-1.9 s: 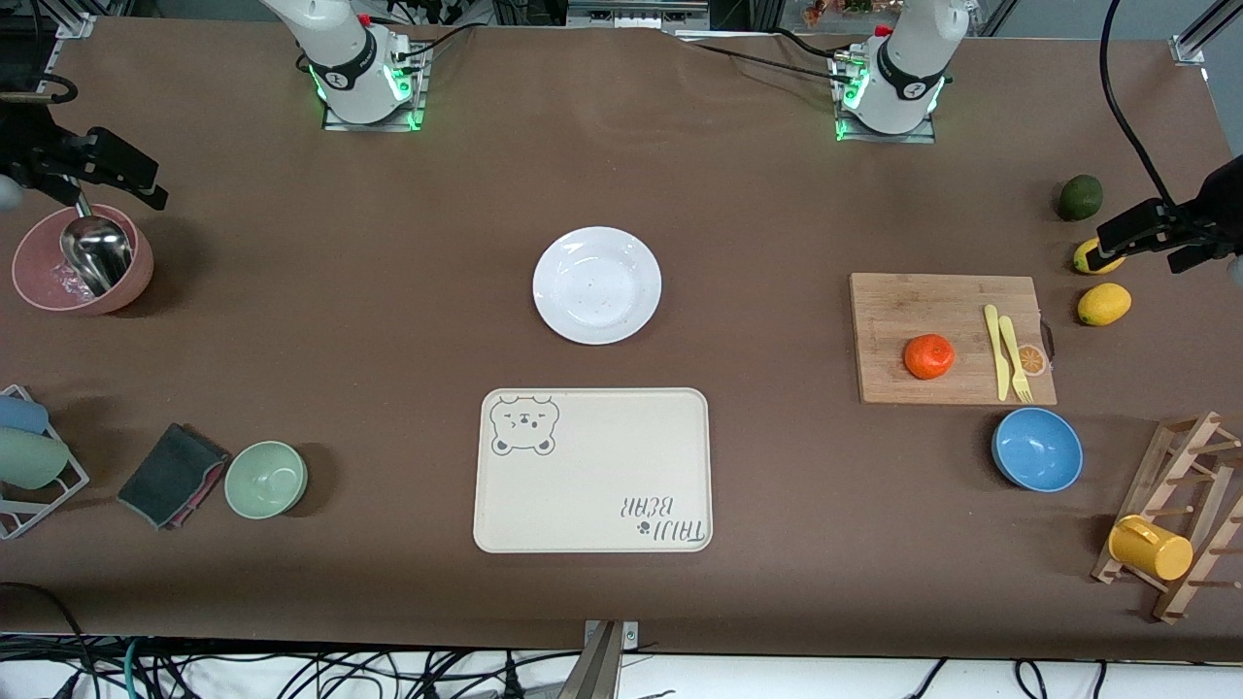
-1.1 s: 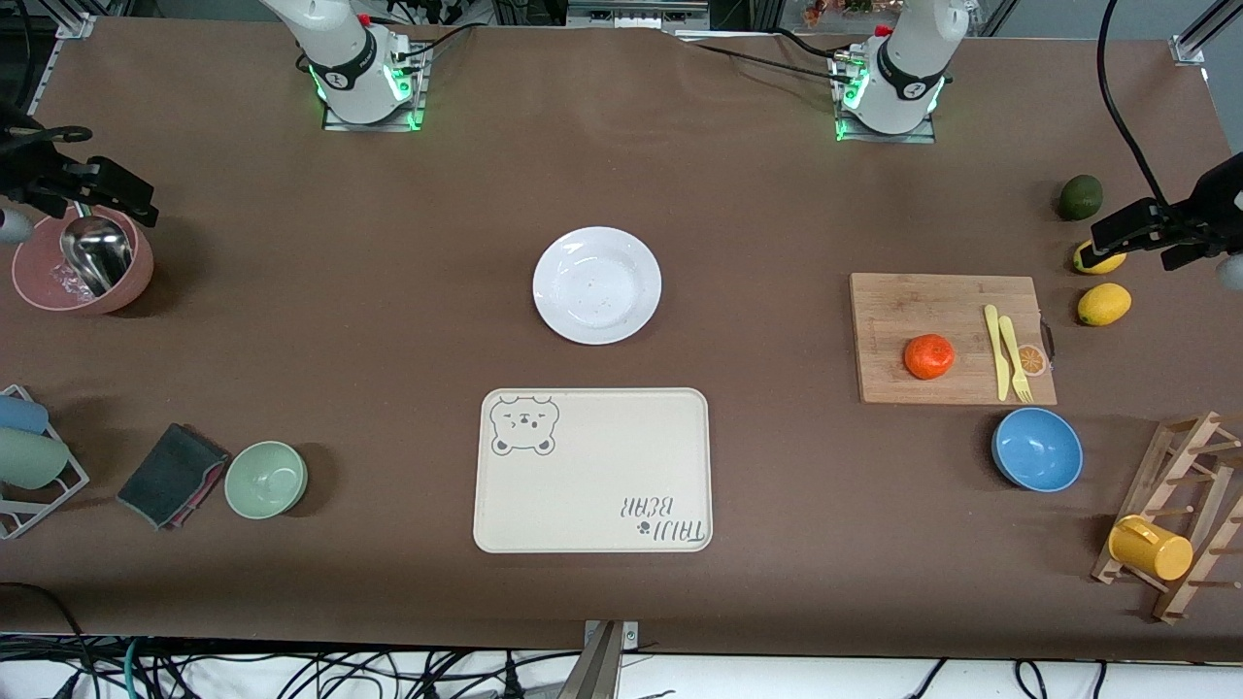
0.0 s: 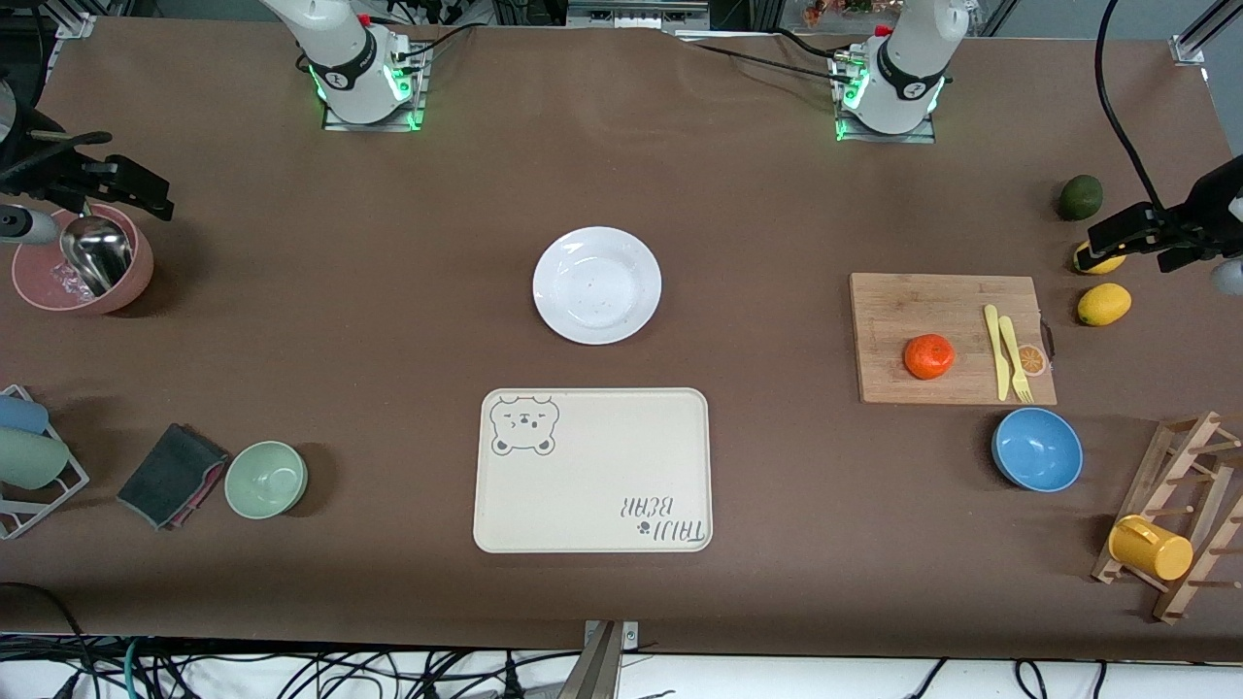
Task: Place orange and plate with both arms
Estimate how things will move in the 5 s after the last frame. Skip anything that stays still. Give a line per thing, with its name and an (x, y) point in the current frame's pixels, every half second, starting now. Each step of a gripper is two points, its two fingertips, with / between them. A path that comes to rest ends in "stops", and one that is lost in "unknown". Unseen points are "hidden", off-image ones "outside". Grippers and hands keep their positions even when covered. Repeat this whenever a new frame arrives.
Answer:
robot's left gripper: (1083, 261)/(1157, 264) (1083, 261)/(1156, 264) (1083, 262)/(1156, 264) (1082, 263)/(1155, 265) (1081, 263)/(1155, 266) (1072, 272)/(1144, 274) (994, 335)/(1055, 336) (972, 363)/(1031, 365) (924, 370)/(978, 370) (915, 357)/(966, 358) (908, 351)/(952, 351)

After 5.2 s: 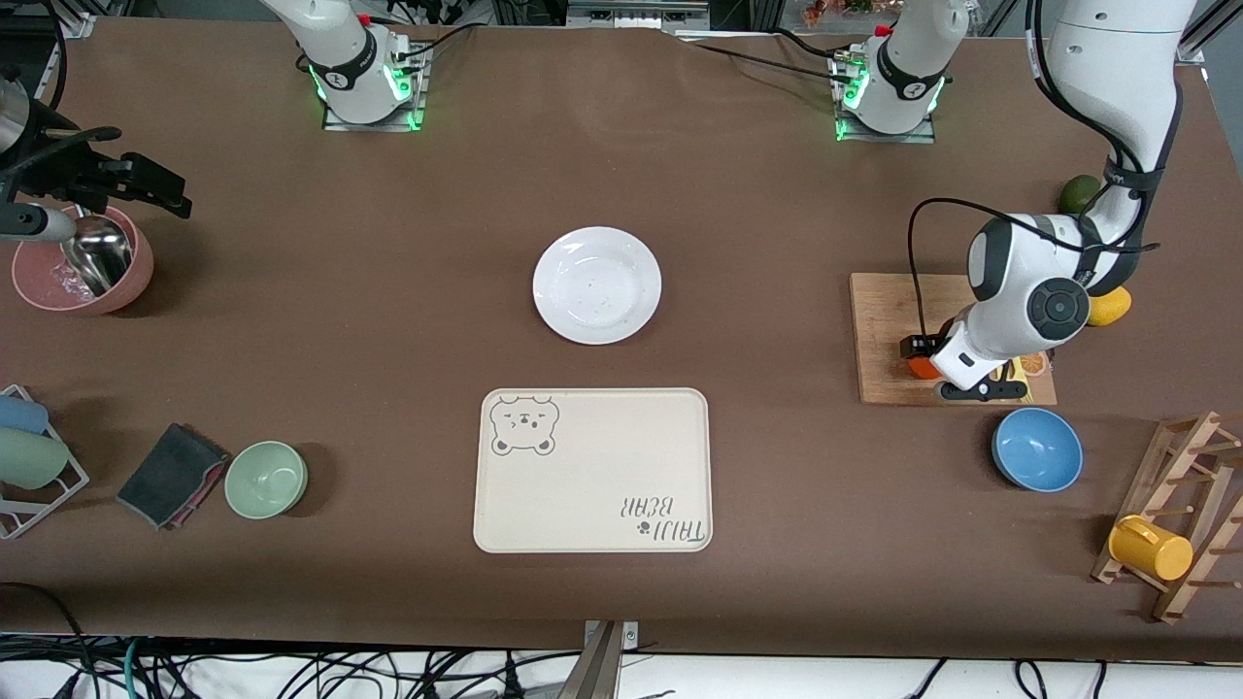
orange: (928, 355) (854, 359) hidden (619, 265) (604, 262) stops
robot's left gripper: (909, 352)/(948, 351) (835, 357)/(875, 350) (661, 295)/(699, 283) (591, 262)/(625, 248) (579, 257)/(623, 239) (573, 274)/(619, 253) (646, 317)/(697, 294) (759, 350)/(815, 335) (902, 372)/(965, 368) (959, 350)/(1026, 356) (1003, 336)/(1074, 344)
robot's right gripper: (108, 206)/(185, 211) (108, 207)/(185, 211) (108, 208)/(185, 212) (108, 209)/(184, 212) (106, 212)/(183, 214) (113, 212)/(190, 212) (125, 220)/(201, 218) (240, 266)/(300, 258) (353, 298)/(399, 287) (452, 298)/(489, 287) (501, 278)/(534, 263)

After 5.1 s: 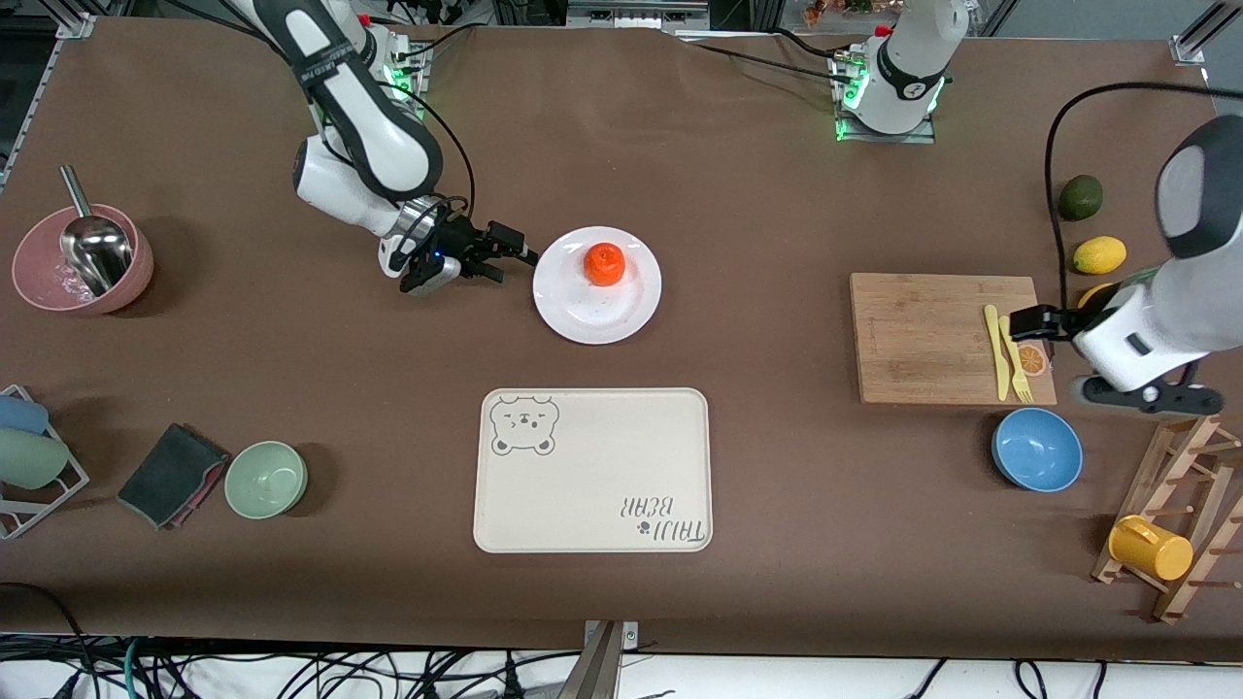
orange: (604, 262) (604, 262) (604, 262) (604, 262) (604, 262) (607, 263) (611, 264) (615, 287) (615, 336) (610, 386) (602, 403)
white plate: (596, 285) (596, 285) (596, 285) (596, 285) (596, 285) (599, 285) (604, 286) (606, 310) (604, 359) (599, 409) (591, 426)
robot's left gripper: (1015, 333)/(1088, 341) (1037, 303)/(1113, 309) (1031, 272)/(1103, 278) (1031, 272)/(1102, 278) (1032, 273)/(1102, 278) (1034, 273)/(1106, 279) (1026, 277)/(1096, 283) stops
robot's right gripper: (503, 277)/(535, 261) (509, 279)/(537, 263) (517, 280)/(544, 264) (539, 283)/(561, 270) (544, 283)/(562, 272) (551, 281)/(560, 276) (558, 282)/(559, 281) (559, 295)/(561, 294) (561, 343)/(562, 342) (541, 406)/(542, 406) (529, 430)/(530, 430)

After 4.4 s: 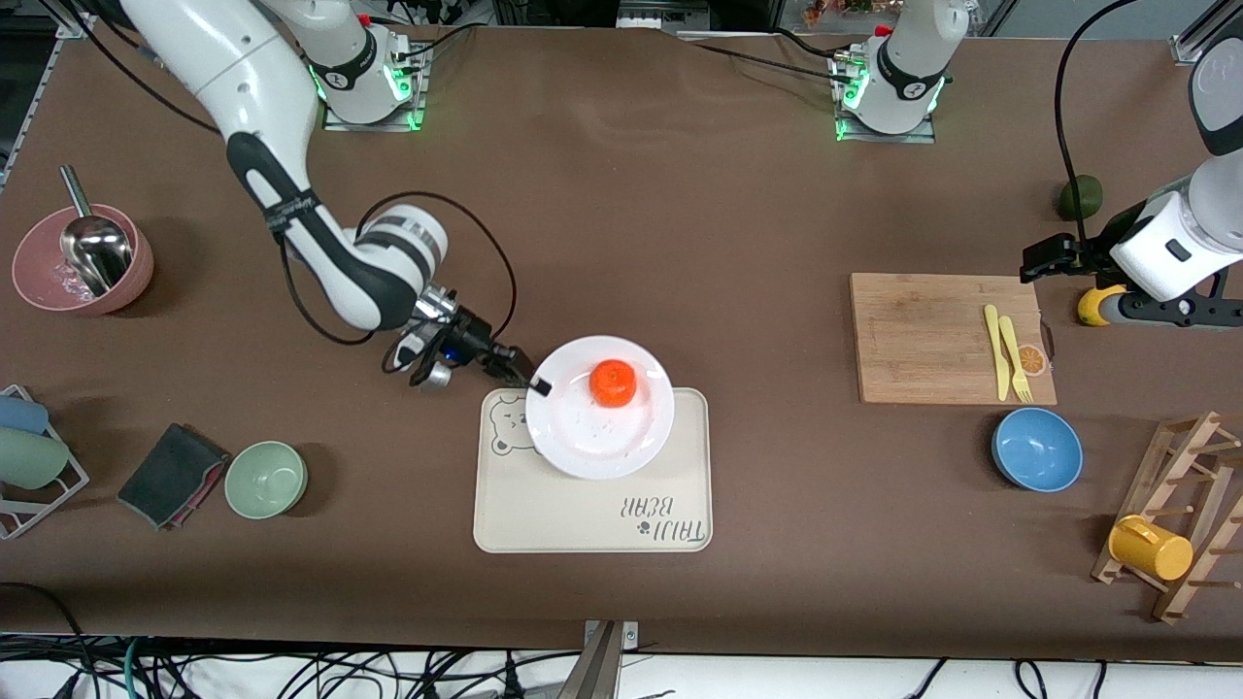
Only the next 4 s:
orange: (612, 382) (604, 399) (596, 416) (588, 433) stops
white plate: (600, 406) (592, 423) (585, 440) (577, 456) stops
robot's right gripper: (547, 394)/(548, 393) (529, 427)/(530, 427) (529, 436)/(529, 436) (513, 444)/(522, 444) (476, 461)/(499, 454) (384, 426)/(407, 405) (244, 326)/(286, 311) (123, 253)/(193, 246) (107, 250)/(181, 245)

